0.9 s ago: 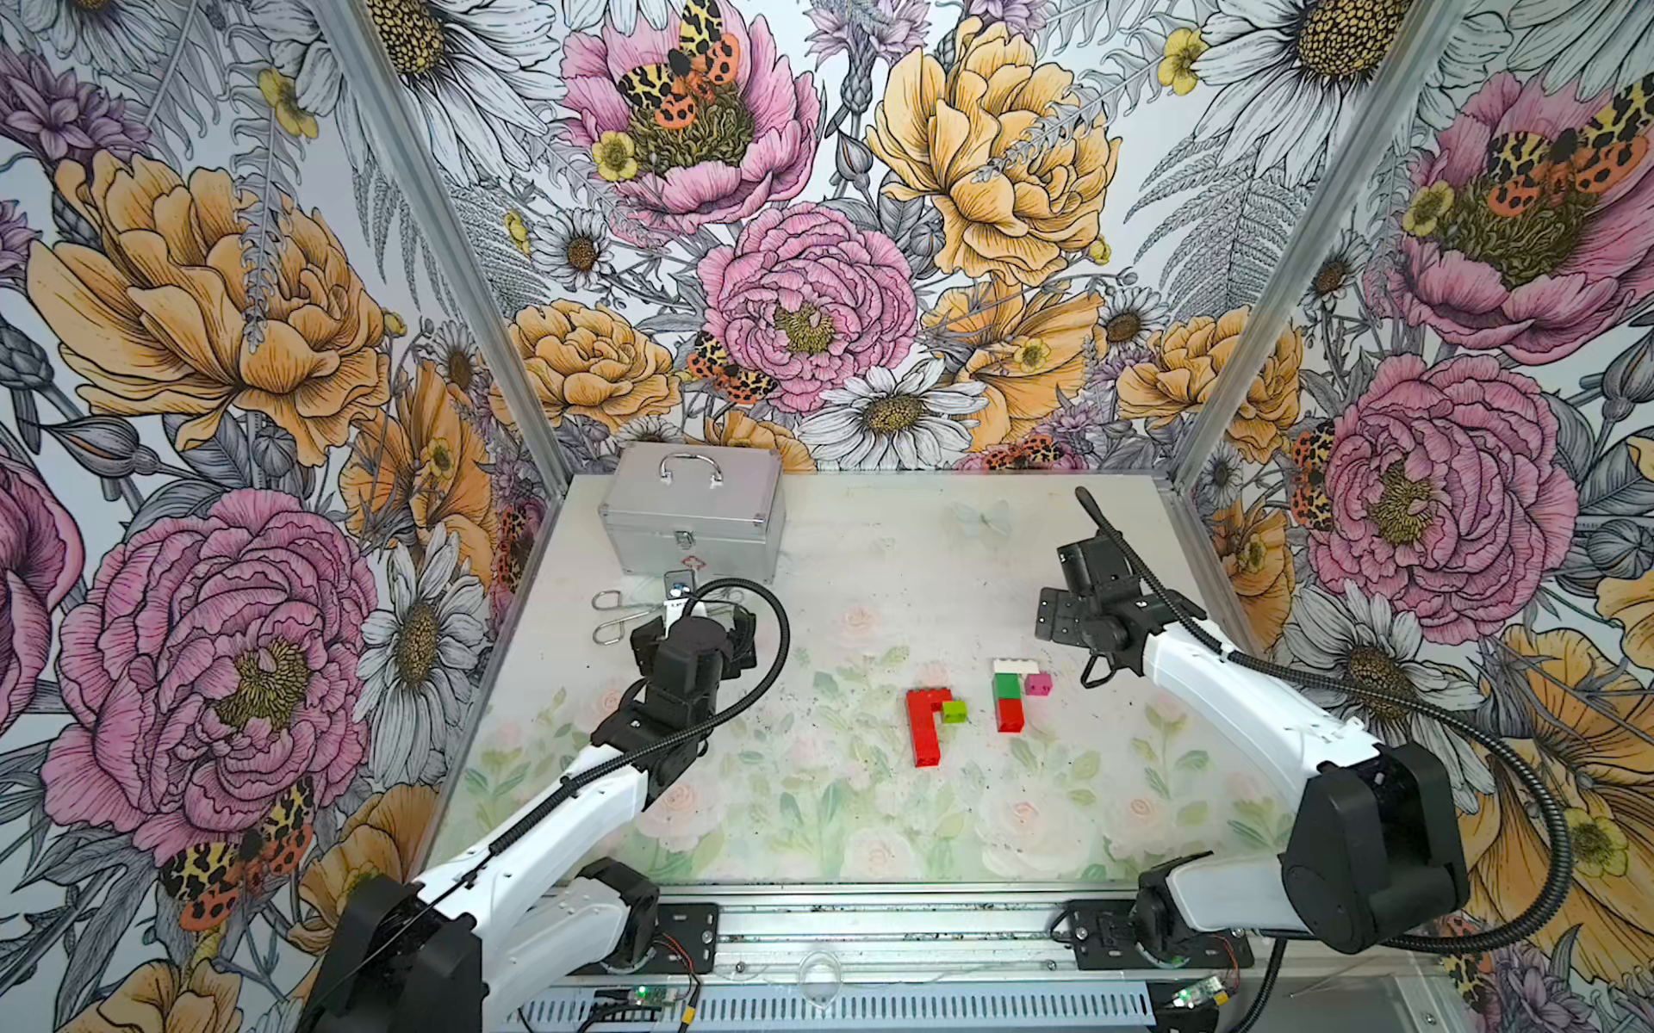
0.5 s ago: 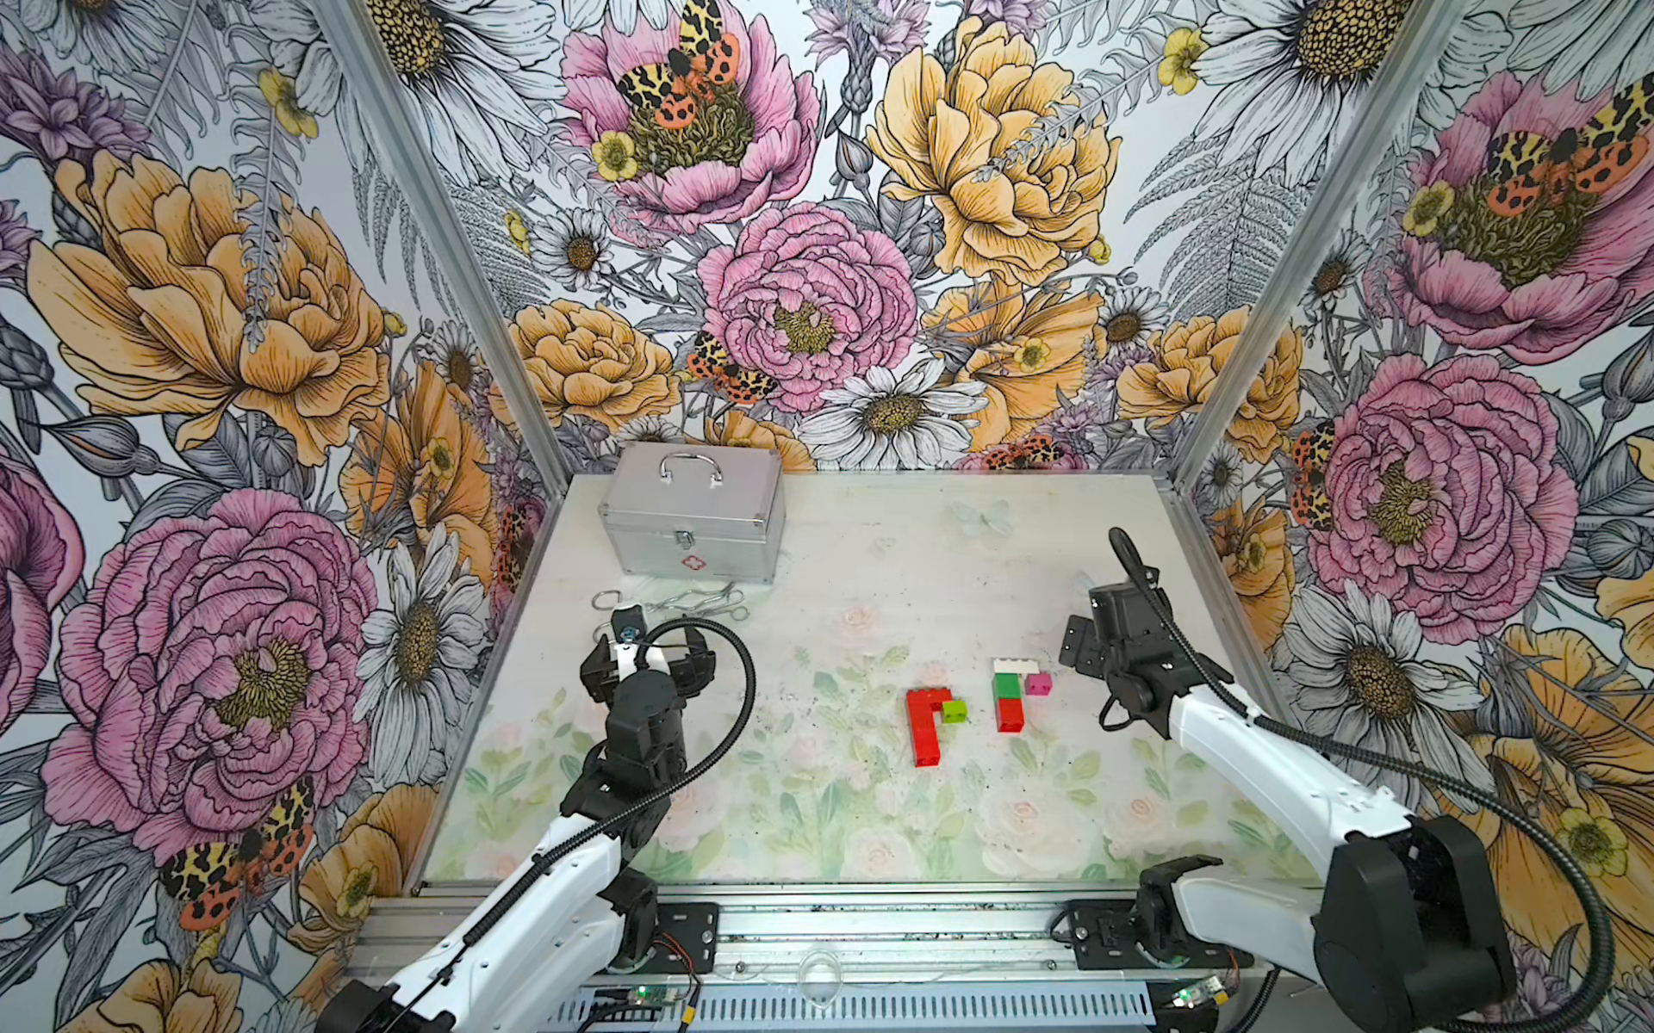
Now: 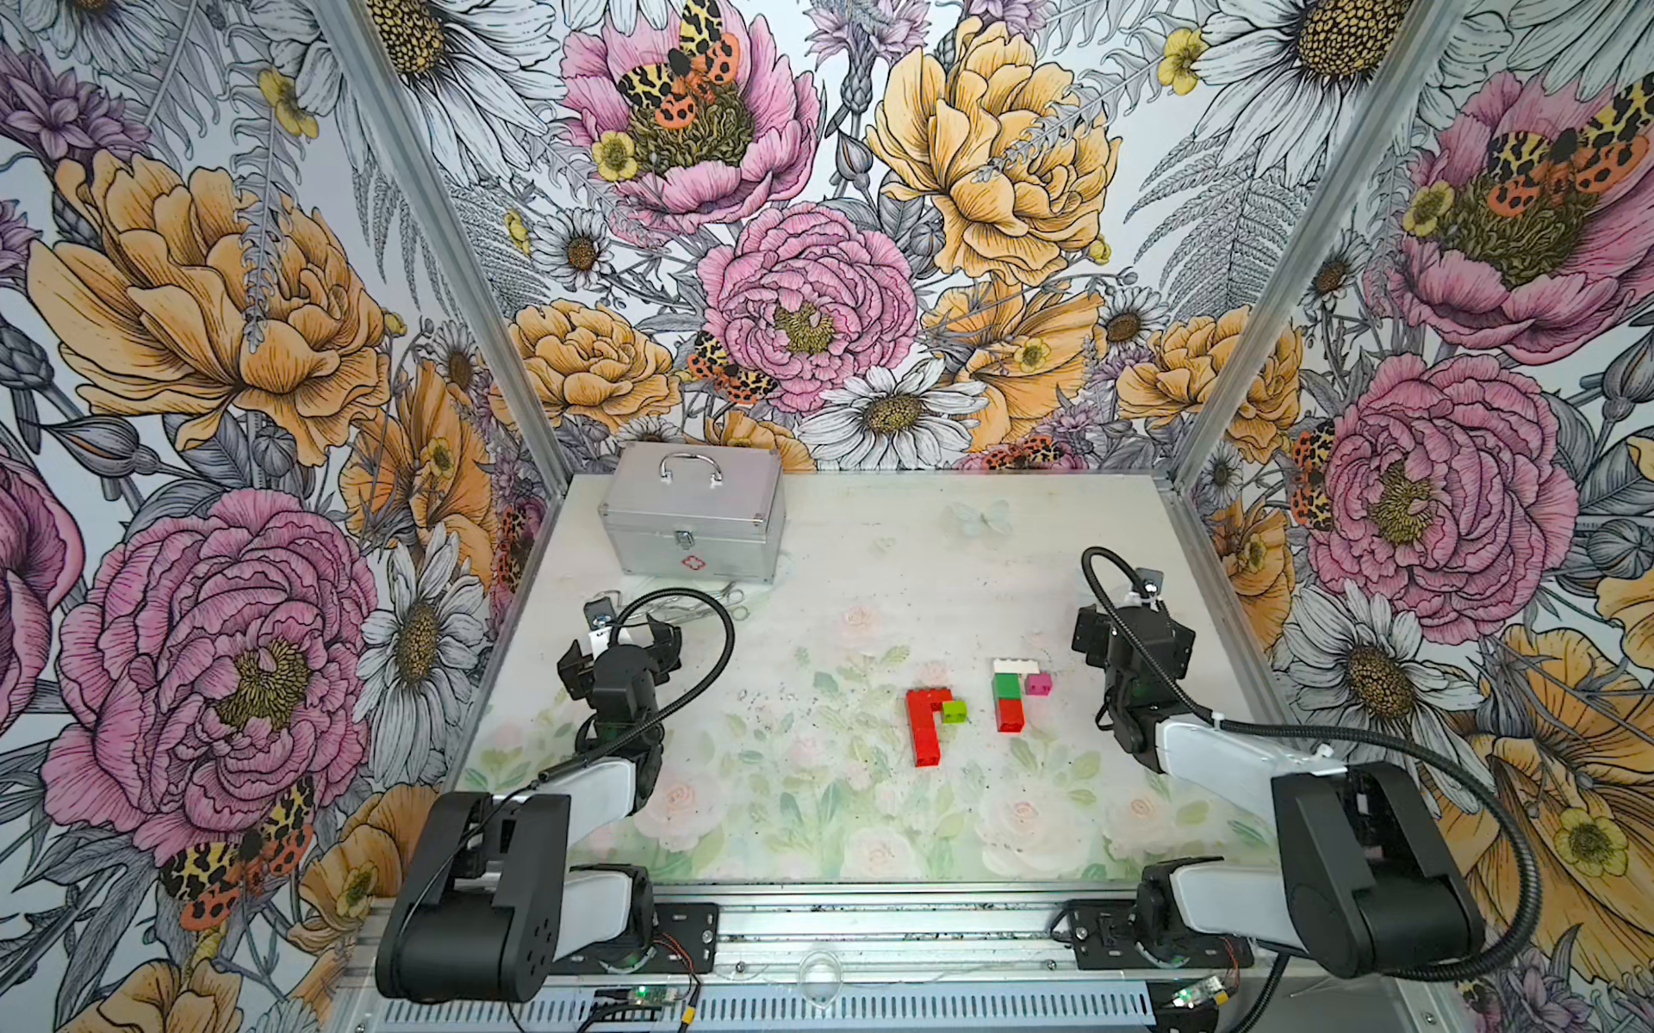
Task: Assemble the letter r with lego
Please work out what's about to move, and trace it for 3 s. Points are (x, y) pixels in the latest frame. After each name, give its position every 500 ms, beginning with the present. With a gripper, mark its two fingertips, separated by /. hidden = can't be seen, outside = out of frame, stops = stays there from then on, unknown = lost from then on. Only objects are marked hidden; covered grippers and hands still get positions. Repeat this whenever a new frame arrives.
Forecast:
robot's left gripper: (580, 642)/(649, 619) (602, 613)/(668, 597) stops

